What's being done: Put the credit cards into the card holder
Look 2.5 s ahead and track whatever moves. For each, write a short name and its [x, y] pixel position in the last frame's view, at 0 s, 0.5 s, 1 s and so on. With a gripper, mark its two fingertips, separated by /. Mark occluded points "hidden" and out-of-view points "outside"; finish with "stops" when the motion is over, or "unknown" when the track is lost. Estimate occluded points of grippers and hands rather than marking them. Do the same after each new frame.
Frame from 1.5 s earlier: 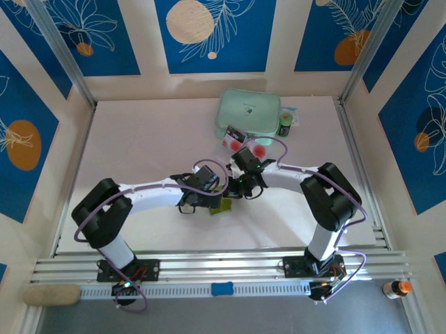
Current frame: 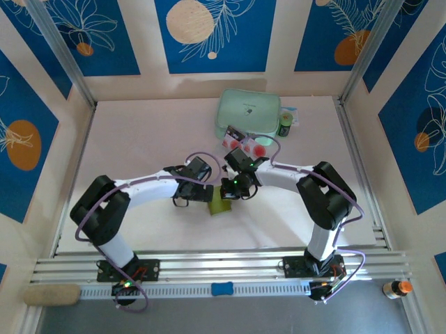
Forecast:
robot's left gripper: [183, 193]/[206, 195] [184, 192]/[208, 194] [184, 175]/[208, 178] [145, 161]/[172, 159] [121, 163]/[148, 161] [124, 164]/[149, 162]
robot's right gripper: [224, 199]/[224, 199] [222, 200]/[229, 201] [240, 170]/[255, 172] [278, 157]/[301, 167] [302, 151]/[326, 160] [294, 156]/[317, 161]

